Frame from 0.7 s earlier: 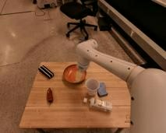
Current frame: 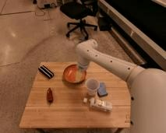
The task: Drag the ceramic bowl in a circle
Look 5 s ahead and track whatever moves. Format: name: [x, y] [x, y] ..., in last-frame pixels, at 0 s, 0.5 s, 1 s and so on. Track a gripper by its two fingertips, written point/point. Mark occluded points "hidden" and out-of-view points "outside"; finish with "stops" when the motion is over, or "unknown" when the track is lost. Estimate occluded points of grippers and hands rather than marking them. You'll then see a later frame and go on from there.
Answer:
orange ceramic bowl: [75, 74] [75, 74] [75, 74] [75, 74] [75, 74] [75, 73] [82, 73] [82, 72] [71, 72] [68, 75] [72, 80]
robot's right gripper: [81, 71]/[77, 82] [81, 71]/[77, 82] [81, 71]/[77, 82] [80, 73]/[76, 85] [78, 75]/[75, 87] [76, 81]/[75, 86] [81, 83]/[81, 84] [79, 79]/[79, 80] [68, 79]/[68, 80] [64, 86]/[64, 86] [72, 90]/[72, 91]

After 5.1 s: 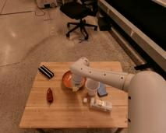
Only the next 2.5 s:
orange ceramic bowl: [74, 80] [76, 75] [65, 73] [66, 79] [69, 83] [79, 77]
robot's right gripper: [73, 90]/[74, 90] [75, 84]/[75, 85] [65, 82]/[65, 83] [61, 88]/[61, 89] [71, 94]/[71, 95] [78, 85]/[79, 86]

